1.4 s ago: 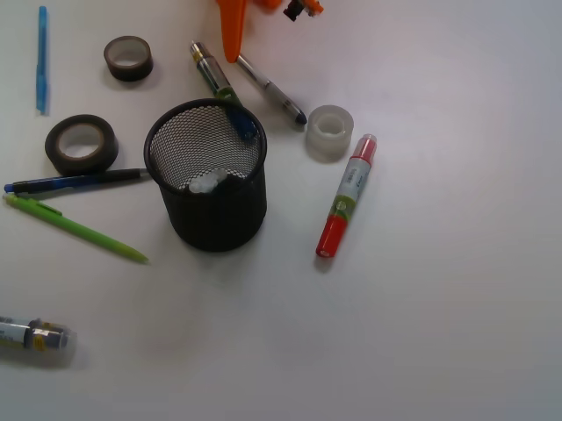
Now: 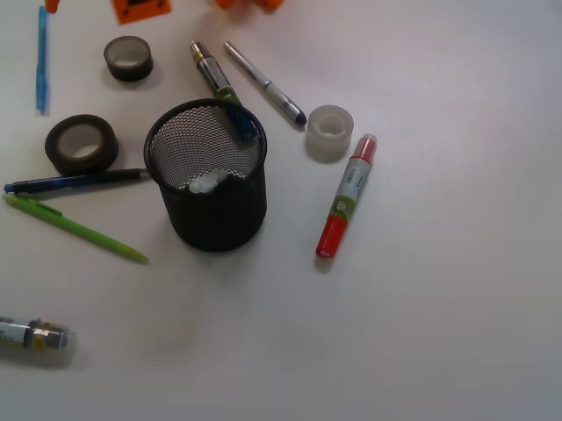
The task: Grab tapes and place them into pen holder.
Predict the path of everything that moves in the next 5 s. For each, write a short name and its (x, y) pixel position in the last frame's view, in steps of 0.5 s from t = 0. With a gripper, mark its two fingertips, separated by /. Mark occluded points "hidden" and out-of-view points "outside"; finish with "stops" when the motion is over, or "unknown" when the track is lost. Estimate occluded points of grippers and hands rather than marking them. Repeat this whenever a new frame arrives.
small black tape roll: (128, 58) (134, 56) (140, 55) (128, 47) (135, 30) (175, 63) (193, 91) (197, 91) (199, 115) (203, 198) (205, 210)
orange gripper: (51, 11)/(110, 0) (76, 30)/(117, 21) (101, 49)/(124, 42) (103, 53)/(115, 48) (110, 35)/(125, 30) (148, 71)/(164, 66) (148, 92)/(183, 93) (123, 76)/(188, 91) (118, 79)/(202, 96) (158, 60)/(222, 75) (258, 76)/(313, 63)

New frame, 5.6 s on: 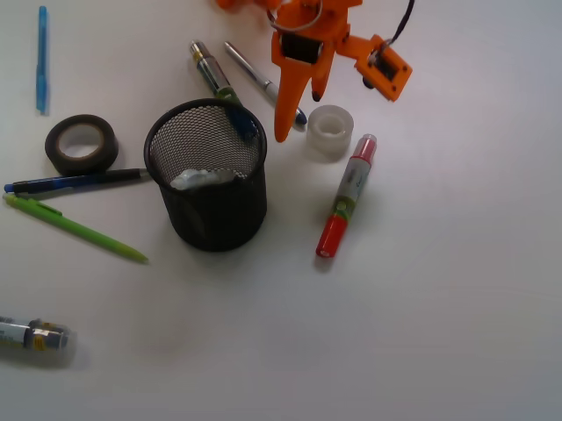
clear tape roll: (330, 130) (330, 130) (332, 130) (333, 115) (308, 35) (227, 76) (224, 139) (239, 192) stops
orange gripper: (280, 140)/(317, 100) (291, 172)/(325, 121) (305, 182)/(333, 133) (322, 136)/(329, 121) (301, 45)/(305, 35) (214, 84)/(225, 87) (195, 137)/(217, 134) (156, 124)/(213, 137) (90, 90)/(162, 118) (0, 68)/(83, 105) (6, 108)/(75, 140)

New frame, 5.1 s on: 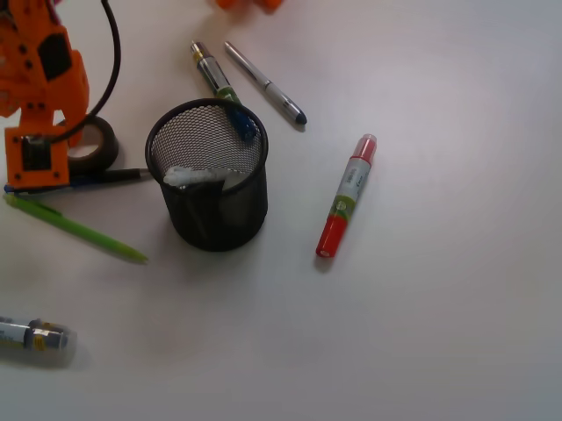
large black tape roll: (82, 145) (87, 145) (71, 108) (55, 71) (211, 69) (212, 50) (213, 78) (213, 107) (188, 117) (198, 120) (214, 119)
orange gripper: (7, 116)/(73, 146) (46, 149)/(80, 156) (23, 111)/(58, 111) (0, 72)/(37, 65) (165, 80)/(191, 73) (170, 69)/(195, 54) (174, 86)/(199, 76) (178, 103)/(203, 98) (135, 90)/(182, 103) (90, 26)/(200, 101) (115, 19)/(218, 88)

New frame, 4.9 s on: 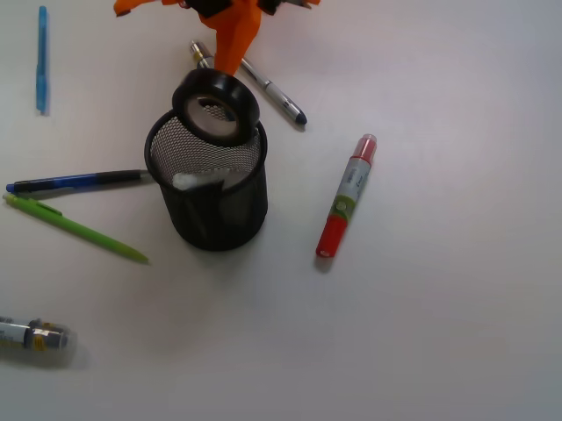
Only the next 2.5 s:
large black tape roll: (215, 107) (209, 166) (207, 178) stops
orange gripper: (116, 13)/(219, 87) (114, 41)/(214, 94) (147, 51)/(220, 86) (188, 58)/(229, 74) (230, 64)/(238, 61) (237, 66)/(239, 60)

